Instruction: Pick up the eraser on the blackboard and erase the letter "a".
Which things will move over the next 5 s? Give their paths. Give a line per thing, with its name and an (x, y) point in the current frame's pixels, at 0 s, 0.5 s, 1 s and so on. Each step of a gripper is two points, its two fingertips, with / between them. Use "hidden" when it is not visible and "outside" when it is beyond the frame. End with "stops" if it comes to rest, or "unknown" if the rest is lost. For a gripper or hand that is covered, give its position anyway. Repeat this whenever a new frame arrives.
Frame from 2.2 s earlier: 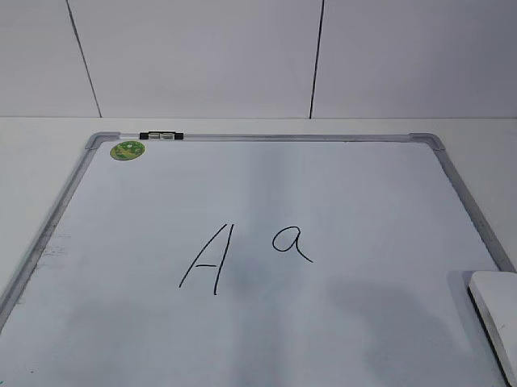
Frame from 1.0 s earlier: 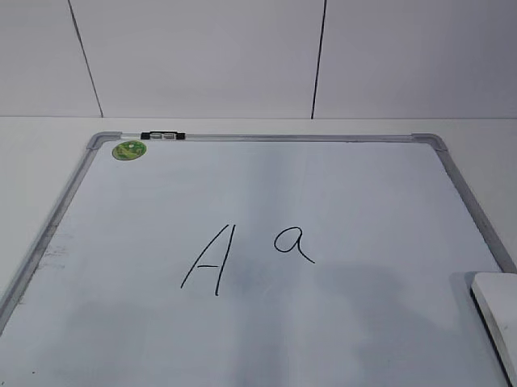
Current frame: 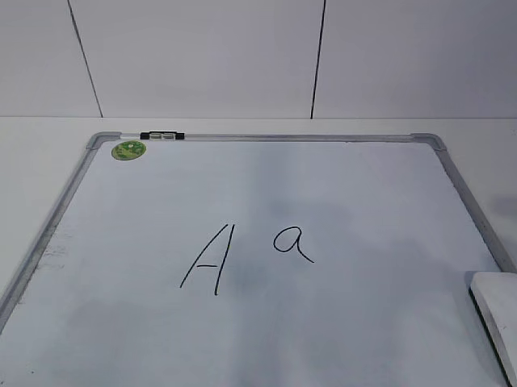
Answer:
right gripper: outside outside outside outside outside outside (493, 334)/(515, 323) (489, 335)/(515, 325) stops

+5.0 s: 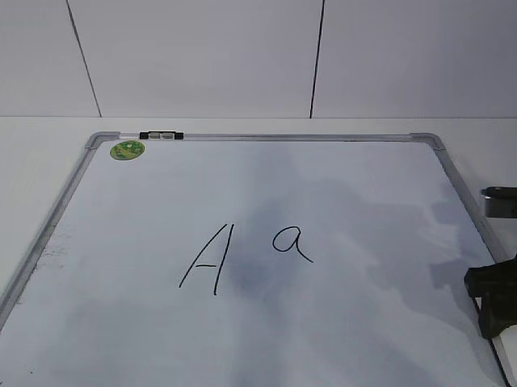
white eraser with black felt: (515, 329) (515, 328) (515, 322) (515, 304) (490, 278) (464, 262) (450, 255) (446, 254) (444, 254) (441, 254) (438, 255)
right gripper: (486, 337)/(515, 327) (487, 337)/(515, 326) (491, 328)/(515, 318) (490, 306)/(515, 297) (459, 281)/(514, 266) (431, 266)/(499, 245) (415, 261)/(486, 237) (411, 261)/(481, 236) (409, 261)/(479, 236) (406, 261)/(477, 237) (403, 261)/(474, 237)

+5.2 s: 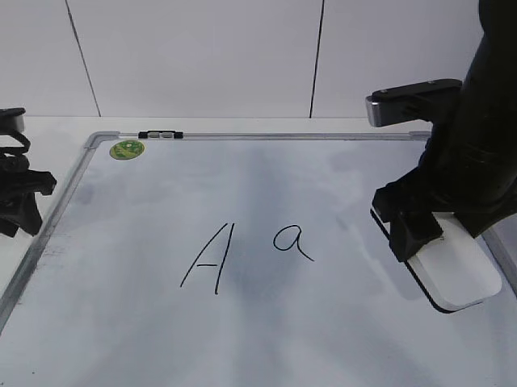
white eraser with black felt: (437, 255) (437, 255) (436, 255) (427, 258) (381, 257) (351, 246) (339, 249) (329, 253) (319, 257) (312, 261) (309, 262)
left gripper: (36, 234)/(12, 236) (42, 239)/(19, 241) (44, 241)/(24, 243) (43, 242)/(32, 243) stops
right gripper: (402, 260)/(473, 237) (402, 260)/(473, 237) (401, 260)/(472, 237) (393, 264)/(462, 239) (352, 263)/(412, 240) (322, 253)/(376, 228) (311, 256)/(363, 231) (303, 261)/(353, 235) (294, 266)/(343, 240) (286, 270)/(335, 243) (283, 271)/(333, 244)

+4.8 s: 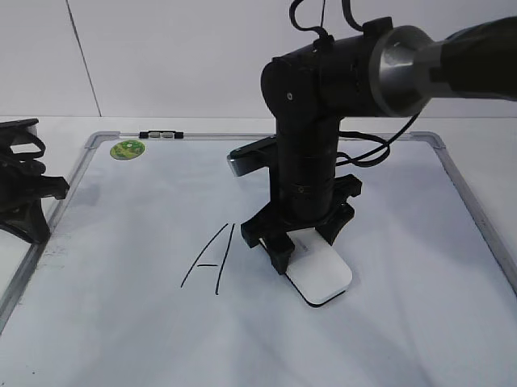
white eraser with black felt: (307, 264) (322, 250) (342, 232) (345, 190) (391, 134) (459, 128) (498, 146) (507, 168) (489, 194) (474, 213) (467, 212)
right gripper: (281, 273)/(330, 245) (296, 258)/(346, 233) (317, 239)/(366, 217) (318, 197)/(372, 177) (359, 141)/(422, 120) (423, 134)/(488, 114) (466, 152)/(508, 136) (477, 173)/(515, 162) (459, 198)/(510, 190) (444, 215)/(505, 210) (438, 216)/(497, 210)

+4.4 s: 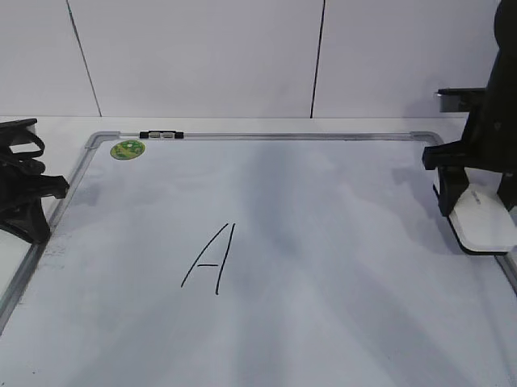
white eraser with black felt: (476, 213) (469, 212) (463, 211) (459, 210) stops
left gripper: (43, 242)/(32, 243) (43, 242)/(32, 243) (43, 242)/(32, 243) (43, 242)/(32, 243) (43, 241)/(33, 242) (44, 241)/(33, 242) (44, 241)/(33, 242) (44, 241)/(33, 242) (45, 236)/(30, 237) (48, 223)/(22, 226) (14, 164)/(5, 167)
right gripper: (445, 215)/(507, 210) (440, 216)/(499, 210) (434, 216)/(491, 210) (432, 216)/(486, 210) (432, 216)/(487, 210) (432, 216)/(487, 210) (430, 214)/(485, 208) (425, 196)/(480, 193) (421, 157)/(472, 155) (421, 132)/(469, 133) (432, 77)/(482, 81)

